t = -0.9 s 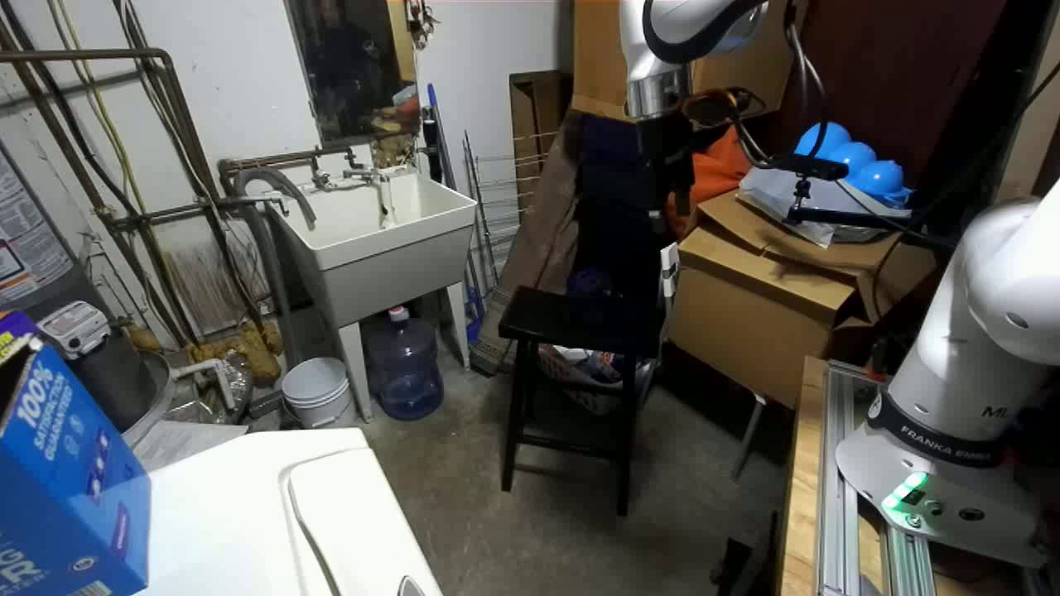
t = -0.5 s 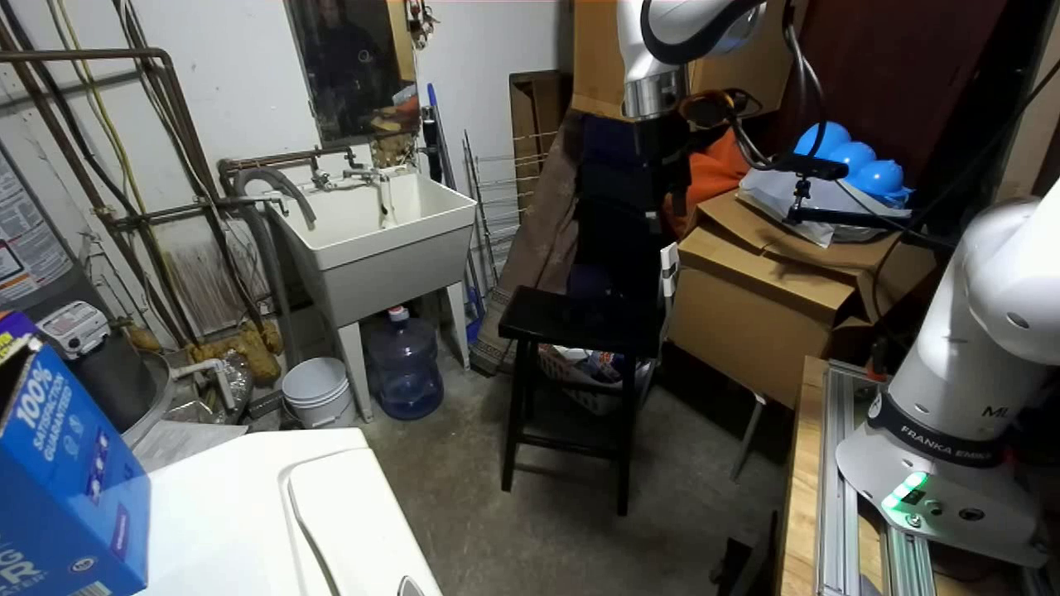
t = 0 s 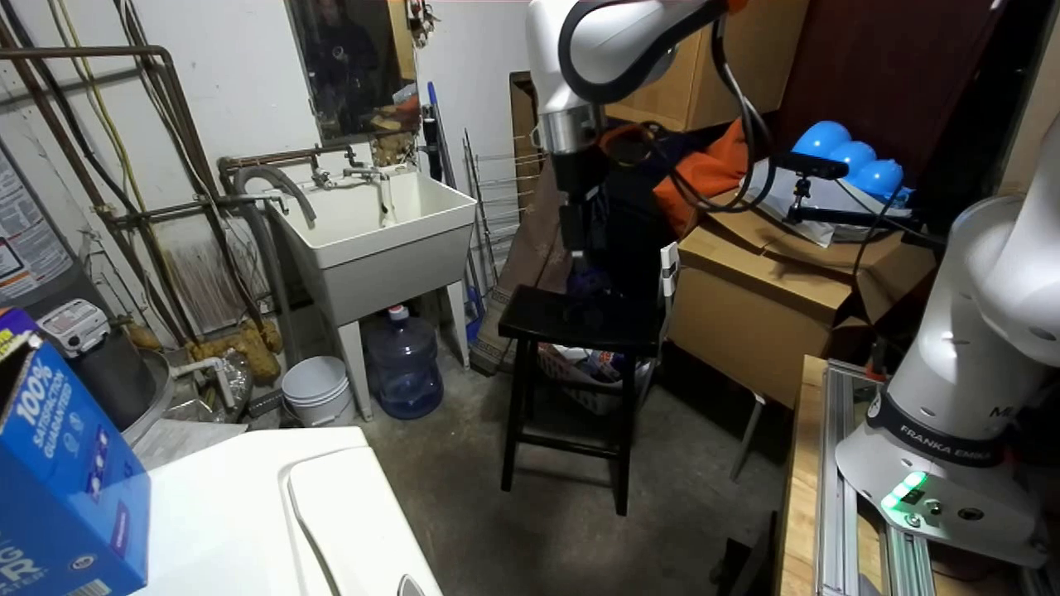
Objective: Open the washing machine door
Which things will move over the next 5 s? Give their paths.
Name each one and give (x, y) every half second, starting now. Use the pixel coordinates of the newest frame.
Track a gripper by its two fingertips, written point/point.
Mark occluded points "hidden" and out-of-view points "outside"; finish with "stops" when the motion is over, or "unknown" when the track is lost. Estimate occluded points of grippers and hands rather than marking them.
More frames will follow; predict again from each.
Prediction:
gripper: (601, 247)/(586, 270) (529, 297)/(525, 330) (525, 302)/(521, 337) (503, 349)/(500, 397) (509, 360)/(494, 413) (524, 469)/(485, 542) (523, 479)/(479, 550) (498, 539)/outside outside outside outside

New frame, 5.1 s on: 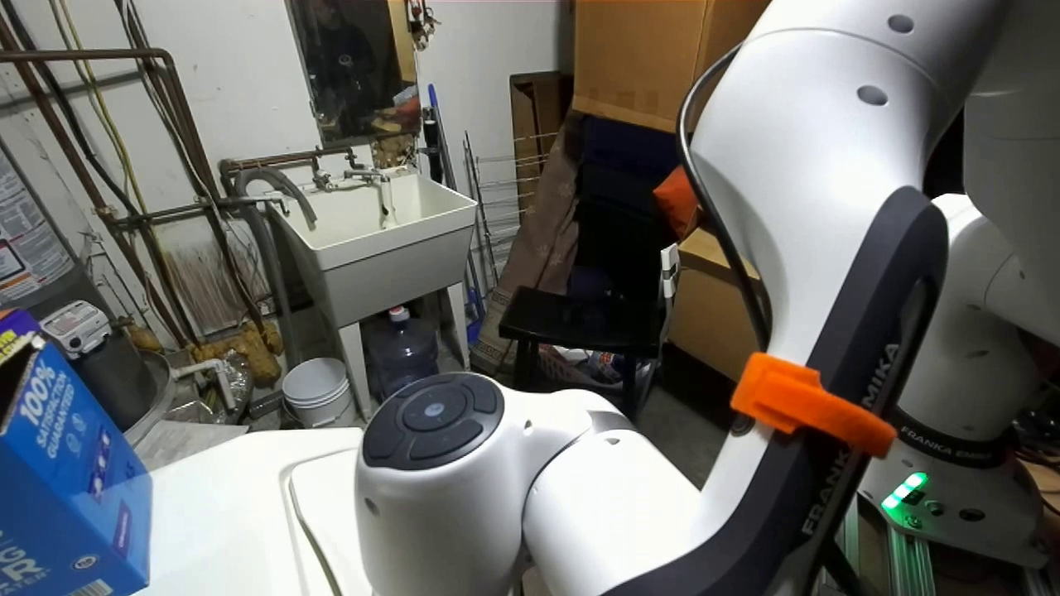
white washing machine door: (364, 540) (364, 540) (364, 540) (364, 540) (364, 540) (364, 540) (366, 540) (401, 545) (521, 549) (524, 516) (495, 489)
gripper: outside outside outside outside outside outside outside outside (583, 500)/(532, 549) (579, 442)/(522, 482) (610, 445)/(553, 474)

